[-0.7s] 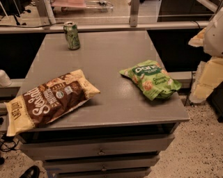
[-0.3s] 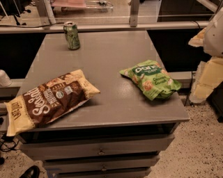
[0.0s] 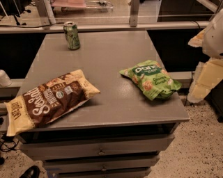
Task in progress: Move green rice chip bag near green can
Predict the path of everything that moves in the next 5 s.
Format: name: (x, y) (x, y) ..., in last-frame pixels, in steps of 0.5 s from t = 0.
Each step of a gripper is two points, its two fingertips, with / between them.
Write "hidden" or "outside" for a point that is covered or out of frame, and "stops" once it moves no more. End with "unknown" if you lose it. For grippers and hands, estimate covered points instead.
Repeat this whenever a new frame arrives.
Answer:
green rice chip bag: (151, 79) (151, 79) (151, 79) (151, 79) (150, 77) (149, 73) (150, 70) (149, 68) (144, 56) (139, 45) (133, 42)
robot gripper: (193, 100)/(189, 43) (180, 100)/(185, 51) (169, 98)/(180, 56) (159, 96)/(174, 59) (155, 94)/(170, 63) (154, 91)/(167, 68) (154, 87)/(160, 77) (153, 82)/(158, 72) (147, 69)/(152, 60) (141, 58)/(147, 50) (135, 55)/(141, 47)

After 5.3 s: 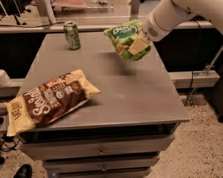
green rice chip bag: (128, 40) (117, 35) (109, 31) (104, 30) (98, 31) (92, 34) (89, 37) (89, 38) stops
robot gripper: (130, 52)/(135, 44) (118, 45)/(123, 38) (108, 39)/(113, 33) (103, 37)/(107, 30) (97, 37)/(101, 31) (91, 40)/(95, 34) (87, 42)/(92, 35) (85, 45)/(94, 32) (83, 48)/(97, 28) (87, 47)/(101, 26) (99, 46)/(114, 24)

